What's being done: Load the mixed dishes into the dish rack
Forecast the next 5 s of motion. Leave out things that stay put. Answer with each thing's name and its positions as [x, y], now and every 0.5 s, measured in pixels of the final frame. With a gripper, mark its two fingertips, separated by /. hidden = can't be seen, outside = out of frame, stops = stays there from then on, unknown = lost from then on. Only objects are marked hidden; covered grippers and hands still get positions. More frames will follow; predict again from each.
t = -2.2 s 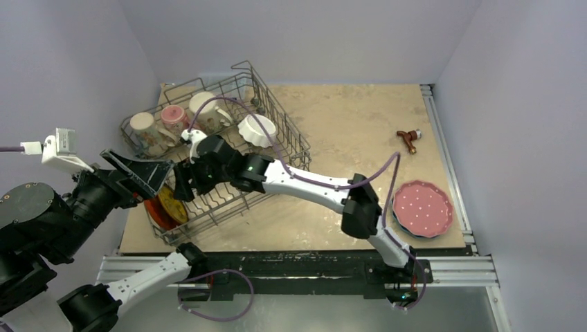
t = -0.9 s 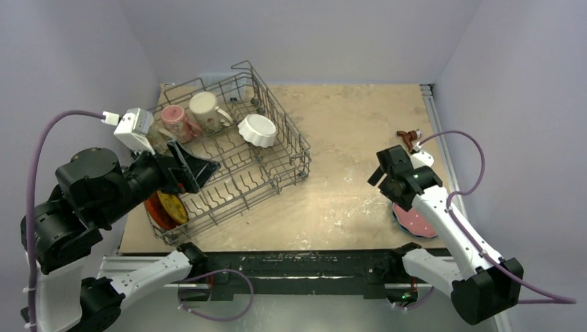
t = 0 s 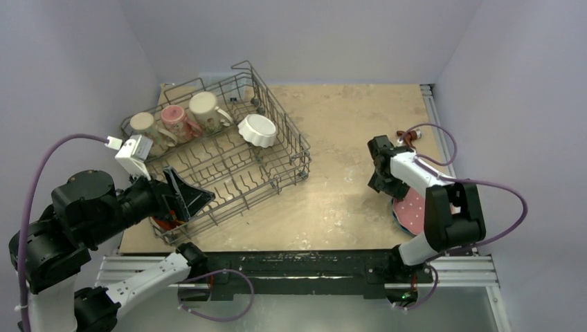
pink polka-dot plate: [422, 208] [422, 208] [422, 207] [420, 206] [413, 203] [412, 201] [410, 200] stops
blue polka-dot plate: [420, 210] [420, 210] [420, 210] [418, 208] [413, 205] [412, 202] stops
robot's left gripper: [192, 191]/[214, 195] [194, 192]/[216, 194] [194, 189]/[217, 192] [198, 187]/[221, 189] [199, 185]/[222, 186] [195, 183]/[219, 186] [196, 182]/[221, 185] [197, 182]/[222, 185] [199, 182]/[224, 185] stops
robot's right gripper: [382, 192]/[398, 200] [391, 193]/[403, 198] [398, 195]/[399, 195] [397, 186]/[398, 187] [390, 188]/[391, 188] [388, 184]/[390, 184] [384, 174]/[392, 177] [386, 178]/[390, 180] [389, 178]/[389, 178] [380, 179]/[382, 180] [374, 180]/[384, 184]

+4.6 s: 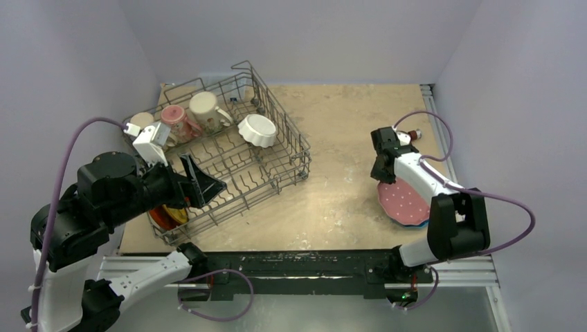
pink polka-dot plate: [405, 198] [406, 198] [406, 199] [405, 197] [401, 192] [392, 174] [370, 128] [299, 79] [198, 125] [176, 182] [176, 180]
robot's left gripper: [202, 183]/[226, 184] [201, 184]/[225, 185] [201, 185]/[224, 186] [197, 187]/[221, 188] [197, 187]/[221, 188] [204, 183]/[228, 183] [217, 172]/[242, 171] [195, 151]/[221, 147] [134, 164]/[156, 154] [126, 178]/[149, 168] [129, 181]/[151, 173]
robot's right gripper: [379, 179]/[383, 180] [374, 182]/[385, 186] [375, 187]/[388, 189] [379, 189]/[387, 190] [380, 180]/[381, 180] [376, 162]/[377, 162] [364, 119]/[365, 119] [311, 51]/[311, 52] [187, 130]/[187, 130] [169, 166]/[170, 166] [171, 161]/[172, 161]

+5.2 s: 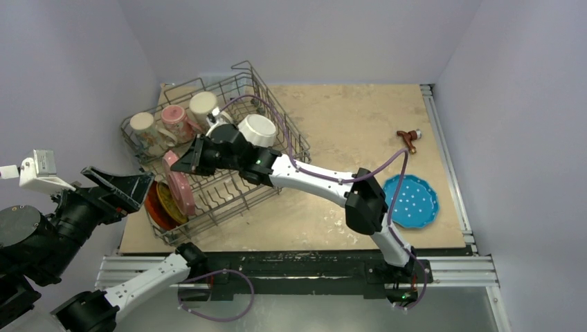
robot's left gripper: [130, 182]/[152, 173] [131, 184]/[152, 175] [135, 186]/[155, 177] [137, 187]/[157, 177] [139, 187]/[159, 178] [147, 188]/[167, 180] [152, 187]/[174, 179] [162, 181]/[184, 173] [169, 176]/[193, 168] stops
robot's right gripper: [174, 166]/[175, 167] [175, 171]/[176, 171] [175, 173]/[177, 173] [173, 175]/[186, 174] [163, 176]/[185, 171] [167, 187]/[186, 181] [177, 194]/[180, 192] [174, 197]/[191, 189] [165, 201]/[186, 190] [183, 200]/[191, 197] [172, 190]/[191, 183]

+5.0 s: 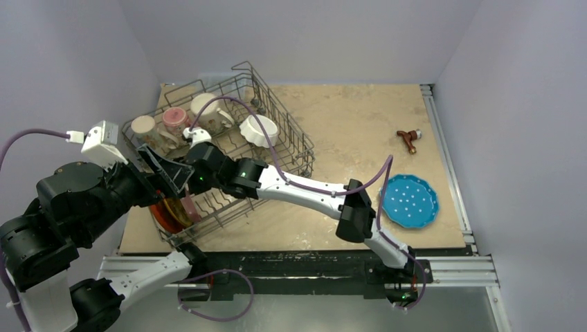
blue polka-dot plate: [409, 201] [409, 201] [409, 201] [409, 201] [409, 201] [409, 201] [406, 197] [389, 183] [374, 171] [372, 171] [365, 173]
robot's left gripper: [168, 175]/[193, 168] [167, 168]/[191, 161] [172, 151]/[198, 143] [213, 133]/[239, 127] [237, 116]/[262, 111] [225, 120]/[249, 114] [223, 136]/[245, 129] [223, 143]/[244, 135] [226, 145]/[247, 137] [230, 146]/[250, 138] [280, 162]/[301, 166]
robot's right gripper: [171, 189]/[190, 182] [164, 192]/[191, 177] [272, 118]/[302, 110] [376, 129]/[405, 141] [367, 173]/[390, 186] [367, 185]/[385, 195] [380, 187]/[381, 187] [363, 172]/[363, 172] [360, 162]/[360, 162] [364, 157]/[364, 157] [361, 157]/[361, 157]

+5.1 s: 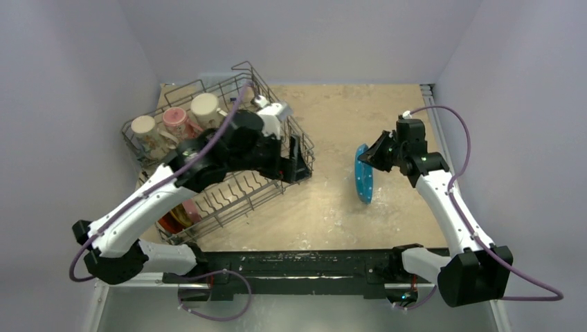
blue polka-dot plate: [364, 173] [361, 173] [360, 173] [359, 178] [359, 183] [354, 188] [353, 193] hidden [355, 177] [359, 124] [307, 75]
robot's left gripper: [289, 166]/[311, 173] [334, 178]/[357, 194] [347, 176]/[368, 186] [351, 171]/[366, 178] [354, 172]/[358, 174] [345, 175]/[348, 178] [350, 179]/[353, 182] [353, 180]/[356, 183] [345, 172]/[361, 188] [259, 131]/[283, 141] [169, 111]/[203, 118]
robot's right gripper: [360, 157]/[360, 157] [360, 152]/[360, 152] [359, 152]/[359, 152] [361, 155]/[361, 155] [364, 157]/[364, 157] [356, 149]/[370, 173] [349, 159]/[364, 183] [353, 177]/[356, 181] [363, 175]/[365, 179] [369, 117]/[373, 119] [285, 72]/[287, 72]

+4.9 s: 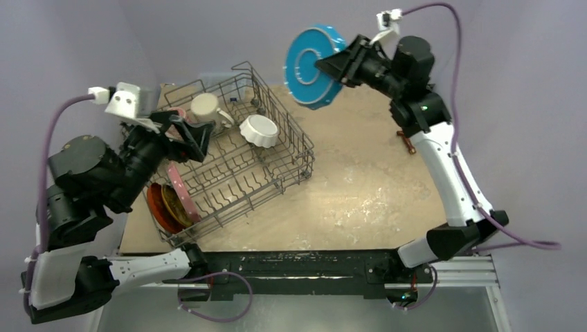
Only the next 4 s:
blue polka-dot plate: [315, 67] [273, 107] [231, 146] [229, 151] [231, 155] [233, 166] stops
robot's left gripper: [182, 112]/[215, 121] [148, 121]/[181, 124] [148, 134]/[180, 136] [157, 131]/[189, 134] [158, 131]/[191, 133] [163, 129]/[196, 132] [165, 128]/[198, 131] [150, 124]/[184, 125] [84, 109]/[120, 105]
robot's right gripper: [316, 64]/[318, 65] [218, 143]/[222, 143] [223, 146]/[227, 146] [222, 145]/[226, 145] [224, 153]/[228, 153] [225, 163]/[230, 161] [213, 159]/[228, 153] [221, 141]/[248, 127] [331, 70]/[370, 63]

